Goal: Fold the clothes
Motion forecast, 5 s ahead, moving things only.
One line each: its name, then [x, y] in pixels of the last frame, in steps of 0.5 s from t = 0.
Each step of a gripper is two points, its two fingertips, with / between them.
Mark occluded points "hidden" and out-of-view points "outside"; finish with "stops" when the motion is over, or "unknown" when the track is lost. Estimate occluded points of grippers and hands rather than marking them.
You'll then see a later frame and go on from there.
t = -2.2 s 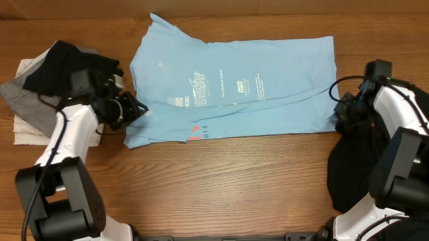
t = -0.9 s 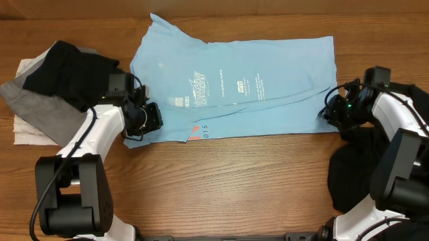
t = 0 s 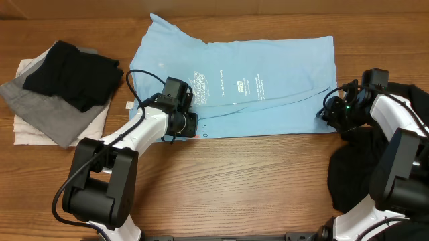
light blue printed T-shirt: [229, 88] [229, 88] [229, 88] [229, 88] [229, 88] [223, 94] [223, 94] [225, 96] [231, 107] stops
robot's left gripper: [184, 128]/[193, 129] [186, 129]/[186, 129] [186, 96]/[186, 96] [173, 121]/[175, 121] [169, 129]/[173, 129] [166, 145]/[166, 145] [166, 147]/[166, 147] [166, 149]/[166, 149] [160, 174]/[160, 174] [154, 102]/[172, 101] [140, 51]/[160, 48]
robot's right gripper: [317, 116]/[328, 123] [318, 117]/[328, 123] [318, 117]/[328, 123] [321, 113]/[328, 117] [328, 132]/[335, 136] [330, 142]/[334, 144] [325, 110]/[332, 114] [315, 126]/[322, 129] [319, 154]/[326, 157] [322, 99]/[347, 113] [322, 84]/[351, 99]

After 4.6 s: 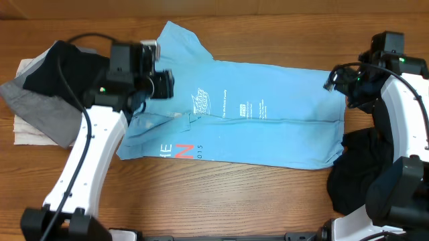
light blue printed T-shirt: [232, 109] [232, 109] [232, 109] [232, 109] [232, 110] [232, 110] [233, 113] [235, 122] [234, 132] stops
robot's left gripper: [152, 82]/[172, 81] [139, 44]/[159, 41] [151, 41]/[166, 39] [166, 47]/[166, 47] [167, 52]/[167, 52] [166, 52]/[166, 52] [159, 52]/[159, 52] [140, 80]/[140, 80] [127, 96]/[127, 96] [136, 119]/[136, 119] [141, 133]/[141, 133]
robot's right gripper: [323, 88]/[351, 103] [322, 84]/[351, 99] [322, 85]/[351, 101] [327, 73]/[353, 86] [325, 69]/[349, 78] [340, 78]/[342, 79] [346, 87]/[346, 87] [352, 101]/[352, 101] [352, 117]/[353, 117] [352, 123]/[352, 123] [352, 126]/[352, 126]

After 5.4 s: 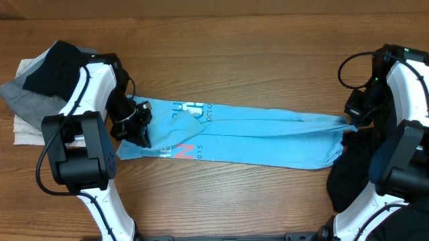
robot's left gripper: [149, 148]/[149, 148] [140, 149]/[145, 148] [134, 130]/[142, 128] [127, 122]/[144, 117] [127, 121]/[144, 116] [127, 123]/[144, 118] [127, 124]/[144, 119] stops
robot's right gripper: [352, 126]/[353, 126] [350, 125]/[355, 127] [342, 120]/[364, 130] [342, 119]/[371, 130] [331, 126]/[357, 136] [340, 106]/[357, 116] [357, 139]/[357, 139] [382, 160]/[384, 163] [374, 117]/[390, 132] [343, 132]/[359, 145] [346, 138]/[351, 142]

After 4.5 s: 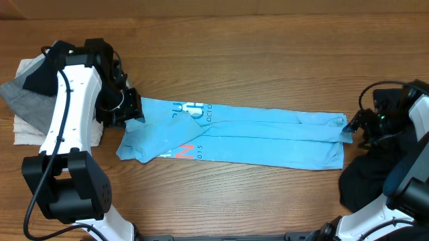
light blue printed T-shirt: [233, 135] [233, 135] [233, 135] [234, 136] [234, 137] [234, 138] [230, 137] [245, 129] [225, 130] [220, 130] [219, 130]
robot's right gripper: [343, 132]/[359, 145] [346, 138]/[351, 142] [342, 149]/[342, 149] [353, 158]/[360, 163] [340, 145]/[357, 160] [328, 146]/[345, 159] [330, 147]/[330, 148] [347, 116]/[348, 117] [290, 111]/[291, 111] [264, 121]/[265, 121] [243, 131]/[254, 131]

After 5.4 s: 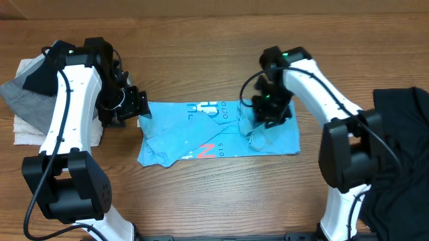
light blue printed T-shirt: [219, 130] [219, 130] [219, 130] [205, 131] [198, 131] [206, 130] [211, 131] [212, 131] [215, 132] stops
robot's left gripper: [126, 126]/[151, 117] [133, 138]/[161, 128] [150, 139]/[166, 134] [160, 138]/[160, 138] [136, 113]/[136, 113] [208, 118]/[210, 119] [222, 114]/[223, 114] [196, 117]/[196, 117] [217, 110]/[218, 110] [233, 110]/[249, 114] [183, 96]/[199, 94]
robot's right gripper: [255, 128]/[265, 128] [276, 111]/[308, 117] [276, 111]/[308, 118] [278, 112]/[311, 118] [280, 113]/[313, 118] [280, 114]/[313, 119] [281, 116]/[314, 120] [281, 116]/[314, 120] [281, 116]/[314, 120] [281, 116]/[314, 121] [267, 114]/[296, 117]

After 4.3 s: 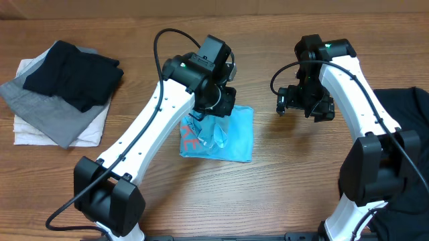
robot's left gripper: [224, 110]/[228, 110] [222, 112]/[238, 115] [164, 98]/[179, 94] [171, 123]/[185, 118] [177, 130]/[191, 127] [174, 137]/[188, 133] [168, 131]/[184, 125] stops
robot's right gripper: [281, 116]/[314, 120] [280, 117]/[313, 121] [234, 117]/[259, 110] [226, 123]/[241, 113] [243, 117]/[244, 116] [264, 118]/[275, 118] [220, 129]/[229, 126] [205, 140]/[213, 136] [206, 140]/[211, 138] [222, 144]/[222, 144] [253, 137]/[253, 137]

